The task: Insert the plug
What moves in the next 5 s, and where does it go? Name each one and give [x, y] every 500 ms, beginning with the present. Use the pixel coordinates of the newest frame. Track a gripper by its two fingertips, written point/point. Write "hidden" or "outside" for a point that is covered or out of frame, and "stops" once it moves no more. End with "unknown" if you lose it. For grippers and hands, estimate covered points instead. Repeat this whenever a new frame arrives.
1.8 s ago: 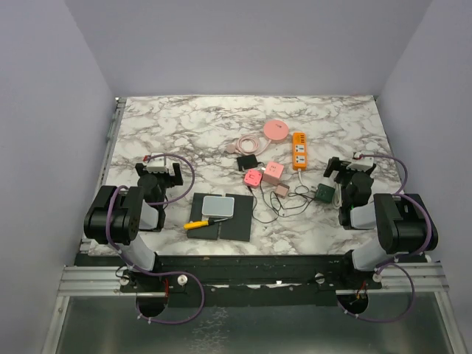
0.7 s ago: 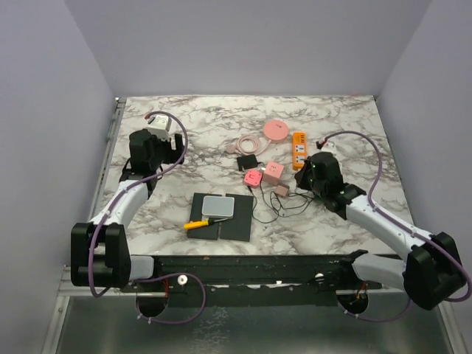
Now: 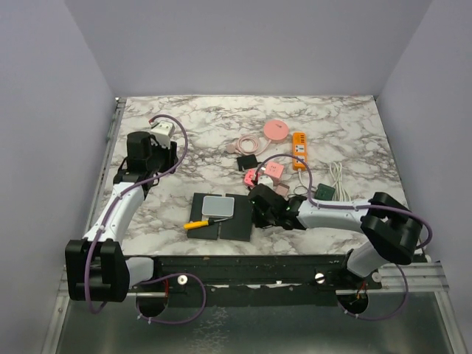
flat pink plug adapter: [253, 178] [252, 178] [252, 178] [252, 178] [252, 177] [250, 177] [247, 176] [243, 176] stops
dark grey flat pad: [221, 217] [219, 216] [219, 216] [219, 216] [209, 216] [187, 215] [164, 211] [143, 211] [137, 211] stops
light grey flat box: [218, 206] [217, 206] [217, 206] [217, 206] [207, 206] [186, 205] [163, 201] [142, 201] [134, 201] stops
yellow-handled screwdriver: [205, 223] [205, 223] [205, 223] [205, 223] [194, 222] [172, 220] [150, 217] [131, 215] [121, 216] stops
robot's left gripper: [167, 156]/[177, 159] [167, 157]/[176, 160] [167, 156]/[176, 159] [167, 156]/[176, 159] [167, 156]/[176, 160] [165, 156]/[174, 159] [158, 156]/[167, 159] [143, 155]/[152, 157] [141, 158]/[150, 159] [147, 156]/[158, 158] [161, 151]/[176, 156]
robot's right gripper: [254, 218]/[254, 218] [251, 213]/[251, 212] [258, 207]/[258, 207] [251, 210]/[251, 210] [242, 218]/[243, 218] [219, 220]/[220, 219] [196, 213]/[196, 213] [175, 216]/[175, 216] [171, 219]/[171, 219] [237, 209]/[237, 209] [267, 194]/[284, 193]

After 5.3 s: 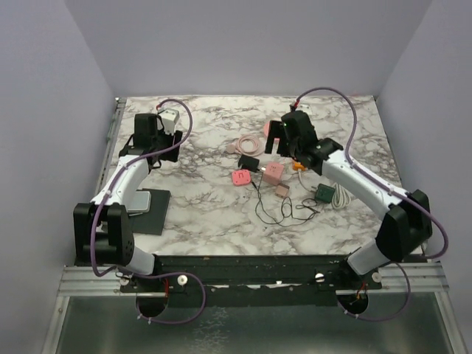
round pink power strip: [276, 131] hidden hidden [225, 105] [214, 117] [208, 141] [203, 161] [201, 174] [199, 209] [201, 214] [208, 201]
robot's left gripper: [163, 147]/[178, 152] [164, 146]/[179, 150] [164, 145]/[179, 150] [161, 140]/[180, 145] [162, 127]/[185, 143] [185, 145]/[189, 172] [195, 151]/[195, 176] [201, 159]/[201, 166] [200, 206]/[199, 212] [203, 210]/[201, 215] [209, 193]/[206, 204]
robot's right gripper: [267, 145]/[292, 148] [264, 144]/[280, 146] [263, 143]/[266, 143] [248, 117]/[249, 117] [229, 129]/[229, 129] [224, 155]/[225, 155] [218, 173]/[219, 173] [217, 174]/[222, 171] [232, 192]/[242, 182] [222, 203]/[230, 192] [241, 209]/[254, 201]

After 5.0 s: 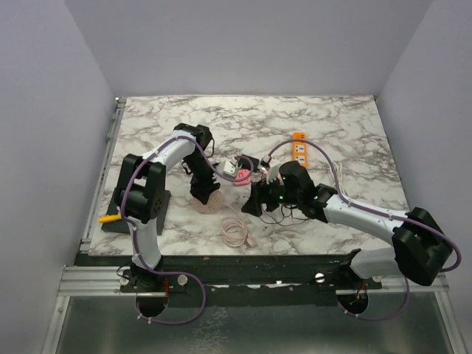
round pink power strip: [208, 201] [214, 193] stops
orange power strip: [299, 150] [299, 150] [299, 150] [299, 150] [303, 149] [309, 145] [327, 157] [308, 186] [307, 179] stops
dark green cube adapter: hidden [324, 193] [324, 193] [324, 193] [327, 196] [332, 201] [339, 200] [341, 209] stops
robot's left gripper: [209, 192]/[206, 204] [210, 161]/[211, 183] [208, 155]/[214, 177] [230, 175]/[232, 198] [243, 198]/[239, 221] [244, 199]/[240, 222] [241, 193]/[238, 216] [237, 190]/[236, 213] [236, 184]/[236, 207] [235, 183]/[235, 206] [233, 181]/[233, 204]
robot's right gripper: [242, 209]/[255, 201] [243, 213]/[254, 208] [273, 155]/[295, 157] [287, 154]/[308, 156] [289, 151]/[307, 151] [299, 152]/[311, 149] [325, 159]/[337, 152] [308, 188]/[312, 177] [303, 185]/[314, 164] [293, 156]/[317, 155] [300, 169]/[317, 177]

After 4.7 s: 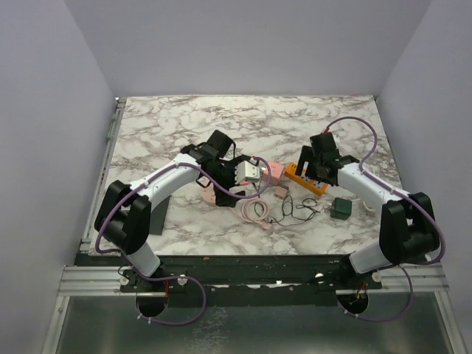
pink cube socket adapter: [273, 173] [273, 173] [273, 173] [273, 173] [273, 173] [271, 172] [267, 170] [263, 169] [259, 167] stops
orange power strip: [306, 179] [309, 181] [311, 184] stops
robot's left gripper: [235, 183]/[235, 206] [231, 180]/[232, 203] [224, 171]/[229, 193] [220, 173]/[225, 194] [214, 175]/[217, 198] [221, 163]/[225, 187] [222, 162]/[221, 190] [222, 169]/[218, 196] [221, 166]/[217, 194] [221, 167]/[218, 196] [220, 169]/[216, 198]
robot's right gripper: [300, 171]/[321, 178] [298, 172]/[306, 176] [309, 183]/[317, 187] [298, 180]/[322, 186] [268, 179]/[288, 171] [265, 182]/[282, 172] [267, 174]/[273, 170] [262, 181]/[275, 163] [259, 182]/[265, 161] [259, 178]/[267, 157] [254, 149]/[261, 134]

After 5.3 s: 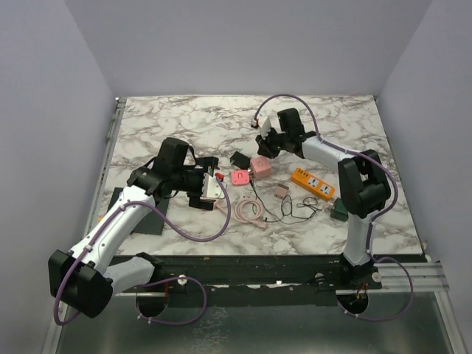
pink cube socket adapter: [260, 167] [260, 170] [262, 173] [261, 175] [260, 174] [260, 172] [259, 173] [258, 180] [252, 183] [245, 185] [233, 187]
robot's left gripper: [219, 171]/[216, 199] [219, 170]/[215, 199] [219, 171]/[215, 200] [219, 172]/[215, 201] [219, 172]/[215, 200] [219, 172]/[215, 200] [223, 156]/[217, 182] [227, 163]/[218, 182] [231, 165]/[223, 181] [232, 169]/[224, 184] [230, 174]/[224, 191]
robot's right gripper: [258, 153]/[260, 150] [267, 161]/[267, 160] [271, 170]/[278, 160] [262, 176]/[272, 157] [261, 182]/[270, 165] [261, 178]/[266, 167] [265, 171]/[269, 157] [266, 188]/[264, 172] [264, 193]/[256, 178] [259, 190]/[248, 175] [243, 193]/[234, 179]

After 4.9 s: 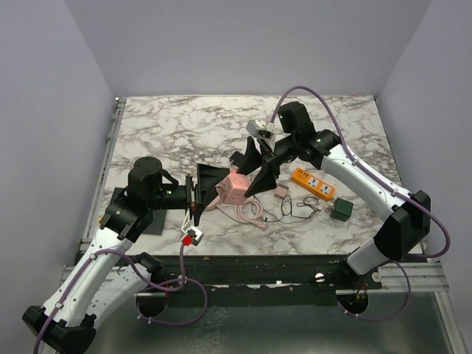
pink cube socket adapter: [233, 188] [233, 185] [233, 184] [234, 181] [239, 185] [243, 191] [244, 193] [244, 190] [245, 179] [241, 169] [234, 160]
robot's left gripper: [230, 173]/[224, 189] [232, 178]/[225, 197] [235, 185]/[228, 199] [234, 182]/[228, 196] [237, 177]/[236, 198] [243, 184]/[240, 204] [244, 183]/[240, 204] [245, 181]/[240, 202] [243, 171]/[240, 197] [230, 149]/[229, 180] [226, 141]/[229, 172]
robot's right gripper: [244, 193]/[235, 180] [237, 188]/[233, 174] [238, 192]/[235, 178] [238, 194]/[236, 175] [255, 180]/[266, 152] [261, 204]/[264, 171] [256, 207]/[256, 175] [251, 207]/[251, 176] [247, 192]/[250, 174] [237, 165]/[248, 154] [232, 163]/[244, 157]

